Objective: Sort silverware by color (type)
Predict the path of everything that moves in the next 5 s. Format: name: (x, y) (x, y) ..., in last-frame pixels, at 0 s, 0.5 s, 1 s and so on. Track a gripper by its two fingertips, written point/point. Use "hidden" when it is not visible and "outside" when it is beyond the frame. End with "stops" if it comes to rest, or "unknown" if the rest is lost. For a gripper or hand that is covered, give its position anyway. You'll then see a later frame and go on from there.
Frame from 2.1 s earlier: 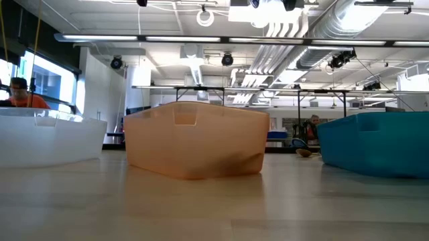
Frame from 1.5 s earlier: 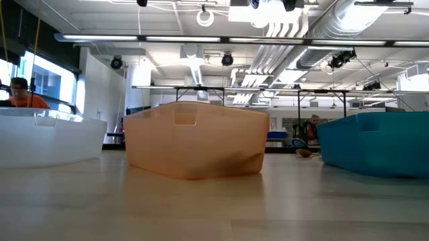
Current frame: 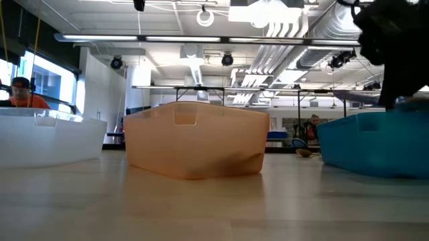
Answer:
robot's right gripper: (384, 106)/(384, 106) (400, 130)/(400, 130) (398, 142)/(398, 142) (397, 161)/(397, 161) (397, 166)/(398, 166) (394, 166)/(397, 167) (392, 166)/(402, 169) (387, 165)/(402, 169) (377, 136)/(390, 142) (372, 77)/(380, 83) (314, 12)/(316, 21)

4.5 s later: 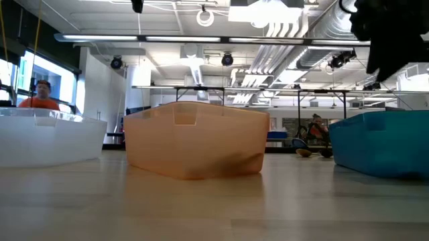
robot's right gripper: (372, 77)/(380, 83) (314, 12)/(316, 21) outside outside outside outside outside outside stops

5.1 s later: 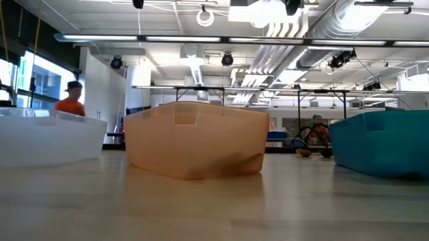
robot's right gripper: outside outside outside outside outside (301, 92)/(301, 92) (332, 136)/(338, 137) (326, 155)/(337, 157) (336, 158)/(338, 159) (342, 157)/(342, 157) (348, 134)/(348, 134)

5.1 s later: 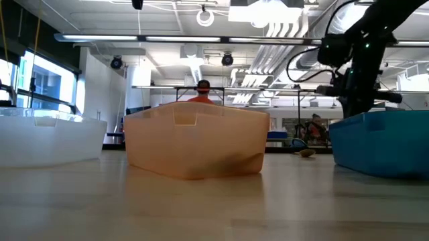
dark wooden spoon: hidden hidden (313, 25) hidden hidden hidden hidden (261, 7) (216, 66) (219, 98) (223, 130)
robot's right gripper: (349, 129)/(349, 129) (322, 93)/(322, 93) outside outside outside outside outside outside (206, 72)/(206, 72) (193, 104)/(193, 104) (212, 128)/(212, 128)

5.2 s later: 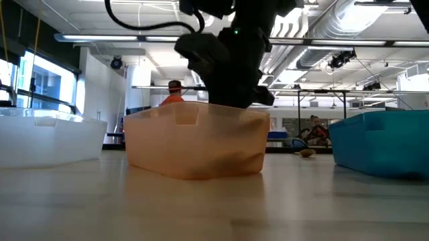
orange plastic bin: (196, 140) (199, 139) (202, 138) (204, 136) (204, 136) (204, 136) (204, 136) (204, 138) stops
dark wooden spoon: (225, 143) (227, 147) (229, 150) (231, 153) (231, 152) (231, 152) (232, 153) (233, 156) (234, 158) (237, 161) (238, 161)
robot's right gripper: (212, 135)/(212, 135) (217, 154)/(217, 154) (217, 154)/(217, 154) (217, 154)/(217, 154) (217, 154)/(217, 154) (218, 154)/(218, 154) (218, 154)/(218, 155) (213, 155)/(222, 157) (212, 152)/(222, 155) (204, 124)/(212, 127) (256, 72)/(260, 76)

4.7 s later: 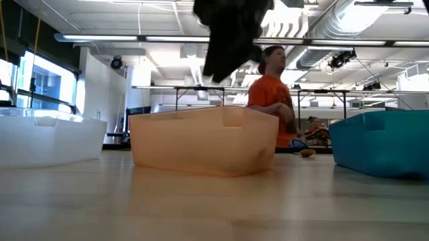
robot's right gripper: (207, 81)/(214, 87) (275, 79)/(277, 81) (288, 35)/(288, 35) outside outside outside outside outside outside (245, 5)/(245, 5) (289, 104)/(297, 107)

